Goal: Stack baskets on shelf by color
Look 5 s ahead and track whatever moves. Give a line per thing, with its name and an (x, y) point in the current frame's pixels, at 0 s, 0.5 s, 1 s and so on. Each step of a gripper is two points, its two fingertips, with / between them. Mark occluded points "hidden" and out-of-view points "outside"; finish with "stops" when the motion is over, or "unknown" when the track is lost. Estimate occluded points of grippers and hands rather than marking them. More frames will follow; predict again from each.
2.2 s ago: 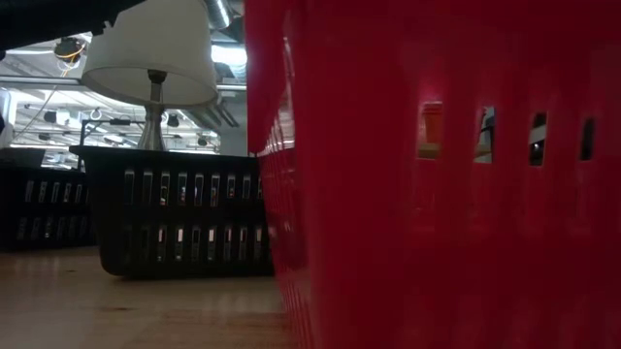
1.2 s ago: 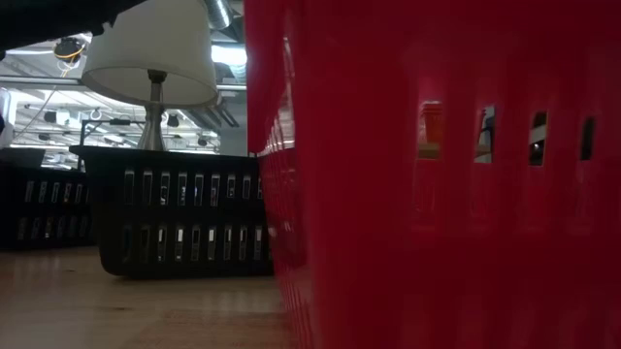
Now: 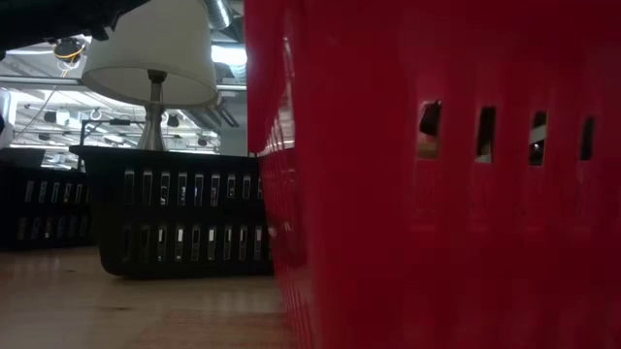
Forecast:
robot's right gripper: (446, 182)/(439, 189) (439, 176)/(435, 171) (331, 131)/(336, 136) (354, 193)/(358, 195) (464, 193)/(461, 190) (453, 166)/(449, 162) (435, 173)/(432, 167) (421, 189)/(421, 185) (442, 209)/(440, 206) (417, 190)/(415, 187) (414, 206)/(412, 201)

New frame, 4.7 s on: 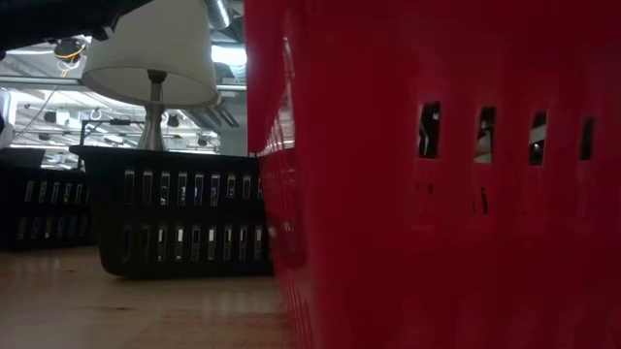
robot's right gripper: (420, 195)/(417, 191) (415, 218)/(413, 214) (380, 162)/(380, 161) (377, 21)/(377, 22) (374, 85)/(374, 85) (327, 99)/(327, 99) (307, 110)/(307, 110) (308, 113)/(308, 113) (302, 70)/(303, 73) (424, 29)/(421, 43) (555, 46)/(545, 65)

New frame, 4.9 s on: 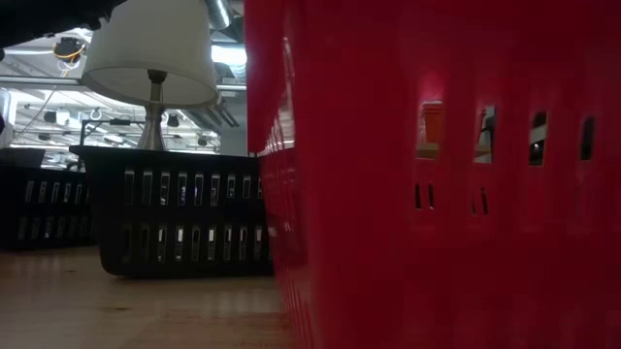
robot's left gripper: outside outside outside outside outside outside outside (156, 2)/(156, 2) stops
robot's right gripper: (514, 45)/(511, 60) outside outside outside outside outside outside (384, 27)/(384, 27) (374, 115)/(374, 115) (373, 122)/(373, 122) (375, 122)/(375, 121)

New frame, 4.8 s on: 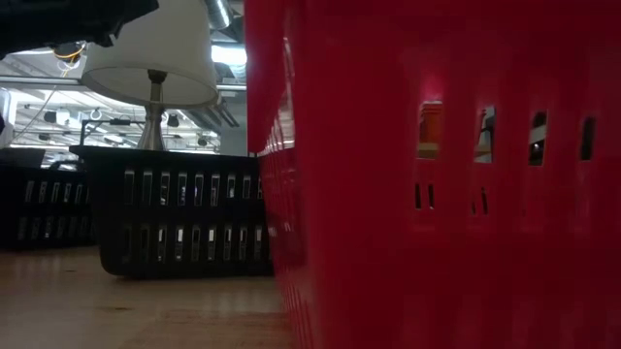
black plastic basket: (190, 212) (190, 212) (190, 212) (190, 212) (190, 212) (190, 212) (190, 212) (190, 212) (190, 212) (244, 215) (244, 215)
black plastic basket: (52, 207) (52, 207) (52, 207) (52, 207) (52, 207) (52, 207) (94, 207) (107, 208) (107, 208) hidden hidden
robot's left gripper: (156, 1)/(156, 1) (156, 1)/(156, 1) (156, 1)/(156, 1) (156, 1)/(156, 1) (174, 43)/(174, 43) (71, 125)/(71, 125) (190, 172)/(190, 172) (153, 82)/(153, 82) outside (169, 101)/(169, 101) outside
robot's right gripper: (373, 122)/(373, 121) (376, 121)/(375, 120) (371, 87)/(370, 87) (359, 3)/(352, 17) (422, 33)/(413, 51) (538, 70)/(523, 85) outside/(619, 32) outside outside outside outside

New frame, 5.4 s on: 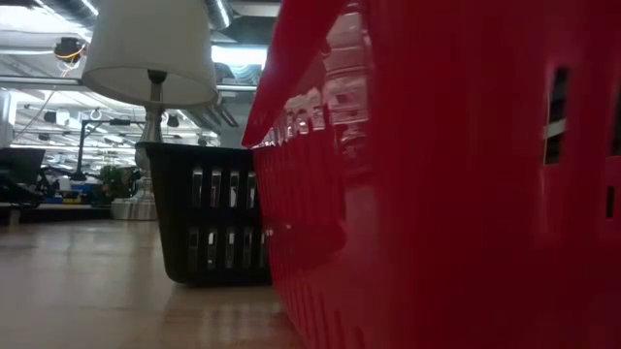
black plastic basket: (244, 215) (289, 216) (303, 216) (317, 215) (328, 215) hidden hidden hidden hidden hidden hidden
red plastic basket: hidden (76, 204) (87, 205) (98, 206) (134, 207) (244, 210) stops
robot's left gripper: outside outside outside outside (253, 216)/(253, 216) (274, 133)/(274, 133) (145, 63)/(145, 63) (136, 104)/(136, 104) (130, 122)/(130, 122) (131, 122)/(131, 122) (138, 120)/(138, 120)
robot's right gripper: outside outside outside outside outside outside (465, 35)/(462, 43) (364, 121)/(365, 125) (357, 179)/(359, 179) (369, 220)/(369, 217) (428, 92)/(428, 92)

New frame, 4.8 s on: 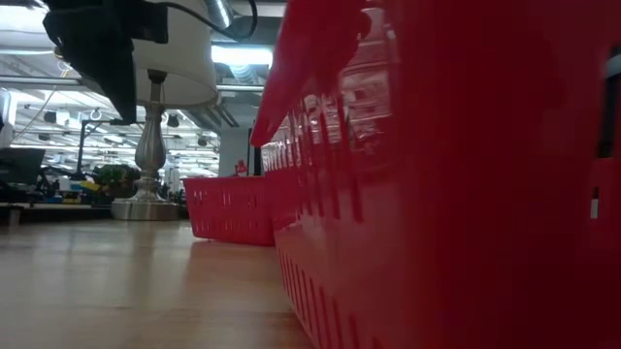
robot's left gripper: (138, 120)/(138, 120) (142, 119)/(142, 119) stops
robot's right gripper: (415, 158)/(414, 158) (397, 28)/(397, 28) (363, 67)/(363, 67) (374, 88)/(374, 88) (378, 97)/(378, 97) (376, 86)/(377, 86) (367, 58)/(369, 59) (377, 105)/(379, 103) (361, 11)/(361, 19) outside outside

